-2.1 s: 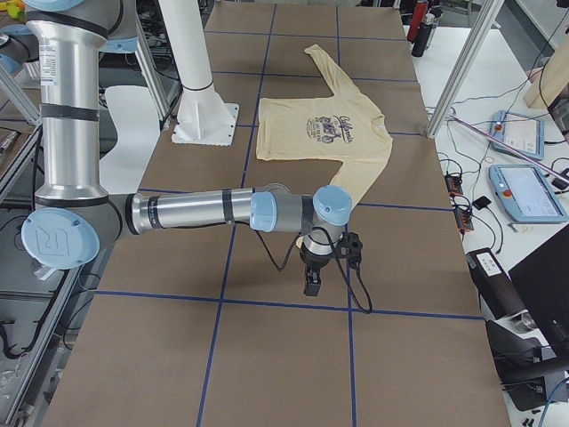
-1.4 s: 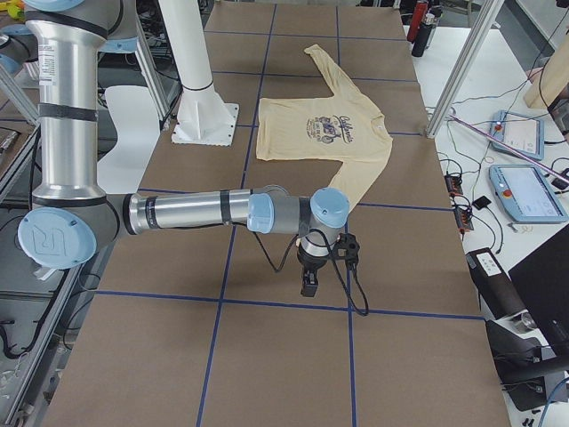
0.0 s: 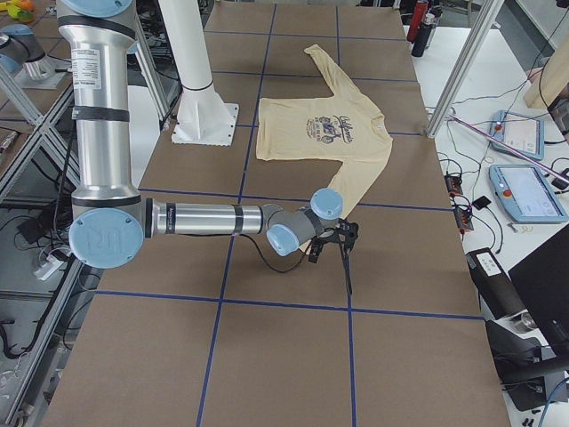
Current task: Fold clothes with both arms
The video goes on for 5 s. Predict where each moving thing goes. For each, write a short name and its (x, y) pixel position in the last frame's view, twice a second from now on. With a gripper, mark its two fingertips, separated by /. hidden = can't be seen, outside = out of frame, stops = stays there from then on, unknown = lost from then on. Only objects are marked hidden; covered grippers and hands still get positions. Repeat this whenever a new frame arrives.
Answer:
robot's right gripper: (322, 234)/(314, 258) (318, 239)/(310, 260) (313, 241)/(306, 260) (312, 242)/(305, 259) (311, 243)/(306, 257) (310, 248)/(309, 249) (308, 247)/(308, 247) (306, 232)/(306, 232) (327, 187)/(327, 187) (343, 145)/(343, 145) (357, 123)/(357, 124)

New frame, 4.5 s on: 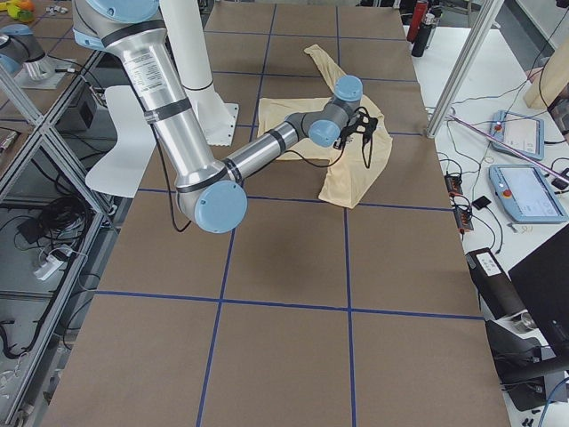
robot's left gripper: outside outside outside outside outside outside outside outside (328, 6)/(324, 12) (327, 22)/(324, 28) (321, 34)/(319, 38)
robot's right gripper: (342, 147)/(342, 147) (356, 125)/(356, 125) (363, 104)/(363, 104) (362, 83)/(362, 83) (354, 76)/(354, 76) (348, 74)/(348, 74) (349, 72)/(349, 72) (349, 64)/(346, 75) (340, 80)/(334, 97) (336, 115)/(328, 133) (333, 146)/(324, 165)

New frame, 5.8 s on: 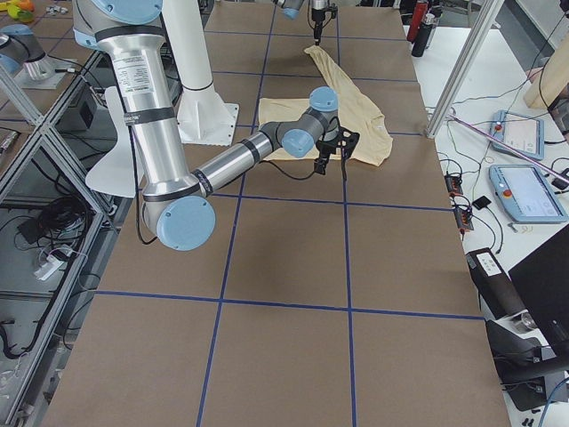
robot's left gripper: (318, 42)/(316, 45) (317, 44)/(316, 46) (317, 45)/(317, 45) (317, 44)/(317, 44) (332, 49)/(332, 49) (340, 69)/(340, 69) (345, 84)/(345, 84) (354, 97)/(354, 97) (355, 111)/(355, 111) (356, 116)/(356, 116) (355, 111)/(358, 111)
robot's right gripper: (333, 155)/(323, 173) (333, 153)/(323, 172) (333, 153)/(323, 172) (336, 154)/(325, 173) (337, 173)/(328, 194) (339, 192)/(331, 214) (341, 201)/(334, 224) (343, 205)/(336, 228) (343, 205)/(336, 228) (343, 205)/(336, 228) (342, 197)/(332, 220)

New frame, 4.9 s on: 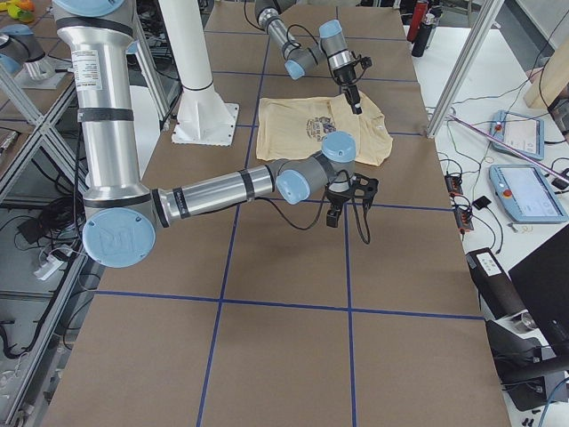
robot's left gripper: (356, 114)/(359, 114) (340, 98)/(342, 97) (322, 79)/(323, 78) (311, 69)/(312, 67) (311, 59)/(312, 57) (311, 57)/(312, 55) (311, 57)/(312, 55) (310, 58)/(311, 56) (311, 58)/(312, 56) (310, 58)/(311, 56) (306, 56)/(308, 53)
robot's right gripper: (343, 202)/(335, 225) (332, 177)/(319, 197) (306, 152)/(291, 168) (274, 141)/(259, 156) (272, 139)/(256, 152) (269, 142)/(254, 153) (270, 147)/(256, 157) (270, 148)/(257, 157) (268, 150)/(260, 155) (265, 153)/(265, 153) (254, 151)/(254, 151)

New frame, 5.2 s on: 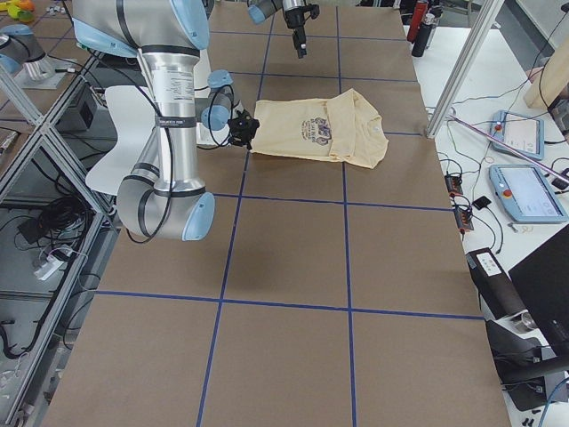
yellow long-sleeved shirt: (321, 130) (318, 130) (315, 131) (314, 131) (314, 131) (314, 131) (312, 129) (310, 128) stops
robot's left gripper: (301, 59)/(304, 56) (275, 73)/(279, 75) (255, 85)/(259, 90) (252, 93)/(256, 98) (253, 100)/(256, 104) (254, 102)/(255, 104) (255, 97)/(255, 98) (249, 81)/(249, 81) (246, 79)/(246, 79) (245, 76)/(245, 76) (251, 72)/(251, 72)
robot's right gripper: (250, 149)/(250, 149) (241, 147)/(241, 147) (241, 148)/(241, 148) (241, 148)/(241, 148) (241, 148)/(241, 149) (241, 149)/(241, 149) (243, 149)/(242, 149) (243, 148)/(242, 148) (238, 140)/(237, 140) (231, 137)/(231, 137) (240, 134)/(240, 134)

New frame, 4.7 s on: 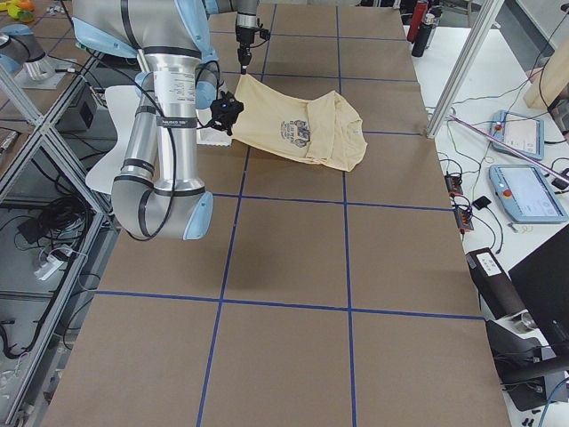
yellow long-sleeved shirt: (300, 126) (312, 128) (321, 130) (326, 130) (328, 130) stops
robot's left gripper: (244, 74)/(244, 74) (268, 71)/(268, 71) (298, 73)/(298, 73) (318, 71)/(318, 71) (333, 74)/(333, 74) (342, 84)/(342, 84) (351, 86)/(351, 86) (354, 86)/(354, 86) (354, 86)/(356, 86) (355, 81)/(358, 82) (352, 76)/(356, 76)
robot's right gripper: (230, 135)/(230, 135) (258, 131)/(258, 131) (297, 133)/(297, 133) (331, 135)/(331, 135) (356, 142)/(356, 142) (361, 150)/(361, 150) (363, 154)/(363, 154) (365, 152)/(363, 153) (373, 146)/(362, 154) (361, 145)/(350, 154) (325, 142)/(313, 152)

